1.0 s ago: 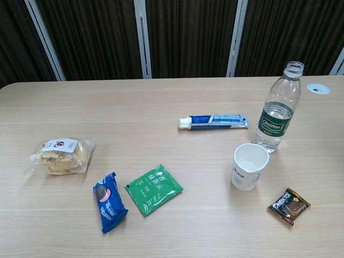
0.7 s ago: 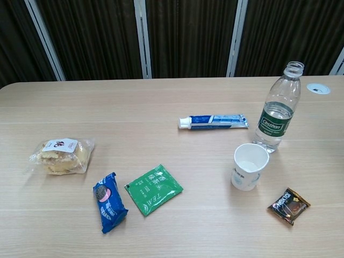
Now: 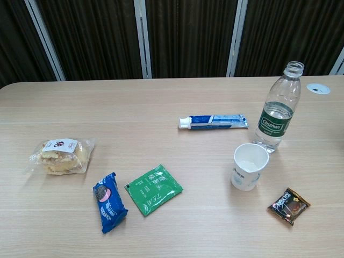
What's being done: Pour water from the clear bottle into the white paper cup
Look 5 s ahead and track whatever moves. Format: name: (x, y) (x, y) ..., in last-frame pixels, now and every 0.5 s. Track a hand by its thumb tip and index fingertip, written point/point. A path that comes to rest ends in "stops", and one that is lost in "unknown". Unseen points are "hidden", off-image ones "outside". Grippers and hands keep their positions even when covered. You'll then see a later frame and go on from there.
clear plastic water bottle with green label: (278, 110) (278, 110) (278, 110) (278, 110) (278, 106) (295, 97) (321, 96) (327, 112) (313, 118) (306, 118) (303, 117)
right robot hand: outside (318, 140)/(300, 96) (286, 133)/(278, 94) (273, 128)/(270, 94) (267, 120)/(268, 94) (281, 113)/(282, 89) (310, 119)/(303, 90) (323, 136)/(308, 98) (311, 141)/(293, 101) (307, 138)/(286, 103) (306, 135)/(284, 102)

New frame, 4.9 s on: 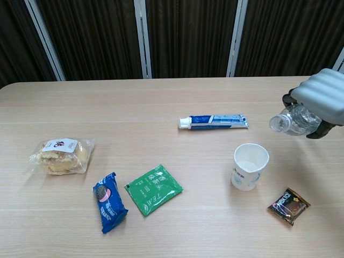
clear plastic water bottle with green label: (303, 117) (301, 116) (303, 112) (302, 114) (303, 114) (304, 113) (302, 108) (295, 98) (284, 95) (278, 105) (276, 111)
right robot hand: (306, 136)/(284, 102) (306, 133)/(282, 100) (310, 128)/(284, 95) (312, 128)/(282, 96) (314, 127)/(283, 96) (315, 126)/(284, 95) (303, 126)/(284, 90) (284, 119)/(279, 84) (269, 114)/(273, 84) (262, 121)/(266, 91) (266, 130)/(262, 94)

